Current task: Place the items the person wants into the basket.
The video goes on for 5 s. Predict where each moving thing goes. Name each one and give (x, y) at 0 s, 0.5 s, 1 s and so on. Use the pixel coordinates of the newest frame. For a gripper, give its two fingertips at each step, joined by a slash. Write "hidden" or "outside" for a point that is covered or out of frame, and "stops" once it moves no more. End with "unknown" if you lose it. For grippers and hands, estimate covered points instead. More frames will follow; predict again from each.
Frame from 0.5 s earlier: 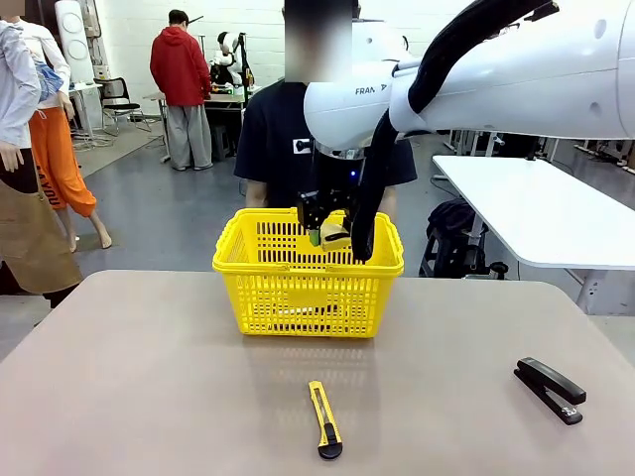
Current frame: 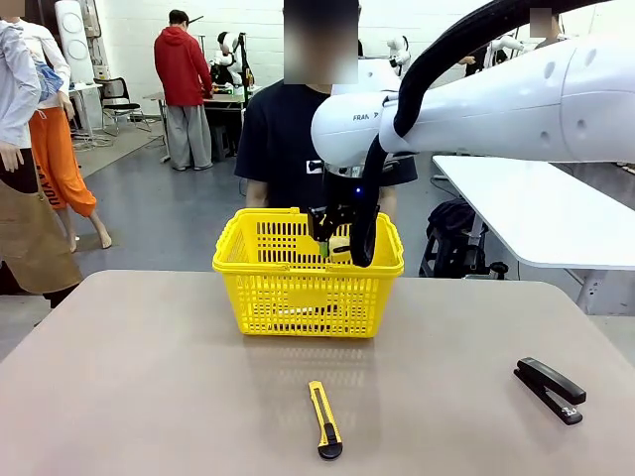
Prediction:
small pale yellow and black item: (342, 250) (342, 273) (342, 295) (342, 307) (342, 312) stops
robot's right gripper: (352, 251)/(324, 256) (350, 272)/(323, 278) (349, 280)/(324, 287) (352, 276)/(318, 285) (353, 274)/(318, 284) (355, 266)/(320, 276) (400, 214)/(357, 220) (482, 257)/(434, 259) (488, 273)/(440, 273) stops

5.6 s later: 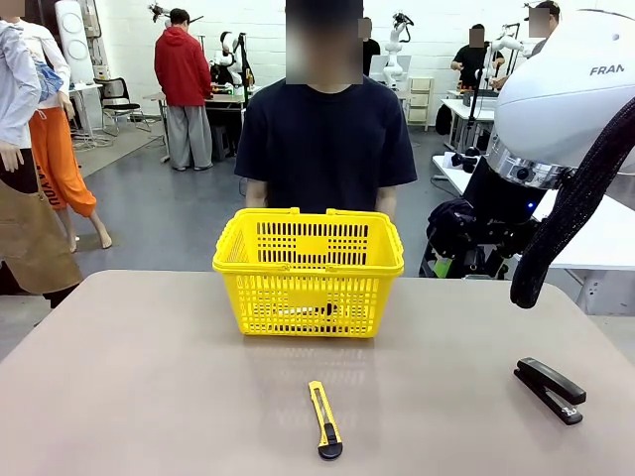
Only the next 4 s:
robot's right gripper: (488, 274)/(440, 274) (488, 274)/(440, 274) (555, 210)/(515, 195) outside outside outside outside outside outside

